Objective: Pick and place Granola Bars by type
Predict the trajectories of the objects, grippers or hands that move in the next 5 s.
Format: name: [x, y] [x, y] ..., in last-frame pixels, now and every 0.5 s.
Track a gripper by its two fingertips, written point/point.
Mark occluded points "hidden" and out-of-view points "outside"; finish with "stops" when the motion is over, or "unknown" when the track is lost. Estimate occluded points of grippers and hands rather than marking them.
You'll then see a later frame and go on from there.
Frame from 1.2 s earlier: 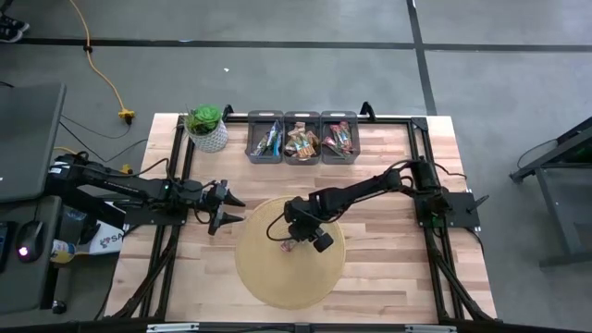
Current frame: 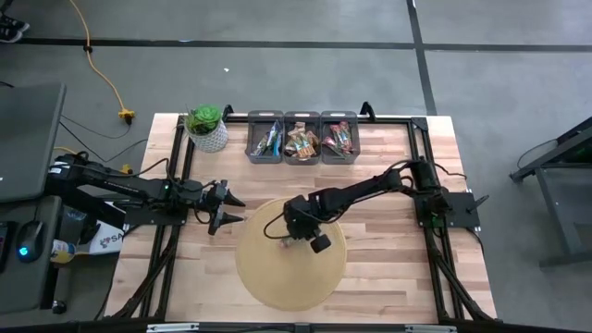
pink-wrapped granola bar: [292, 240] [276, 236] [260, 239] [266, 227] [295, 192] [324, 156] [347, 117] [341, 100] [332, 116] [331, 127] [331, 130]
robot's right gripper: [300, 235]/[298, 231] [282, 228]/[280, 223] [271, 242]/[269, 238] [262, 236]/[259, 232] [292, 202]/[290, 197] [330, 178]/[330, 171] [348, 124]/[352, 121] [341, 98]/[345, 96] [329, 125]/[332, 124] [334, 137]/[337, 136] [332, 140]/[337, 137]

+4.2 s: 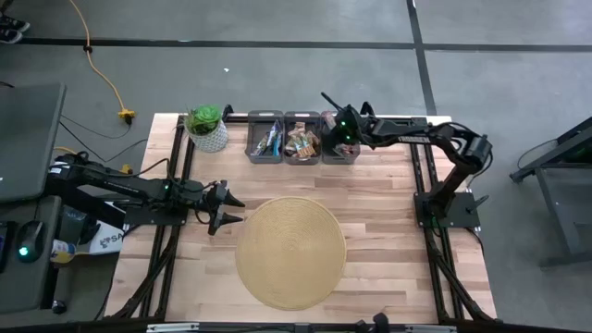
robot's right gripper: [332, 134]/[335, 133] [334, 138]/[337, 137] [331, 139]/[338, 136] [333, 133]/[334, 132] [341, 161]/[341, 161] [371, 168]/[371, 168] [378, 178]/[378, 178] [385, 182]/[385, 182] [376, 187]/[376, 187] stops

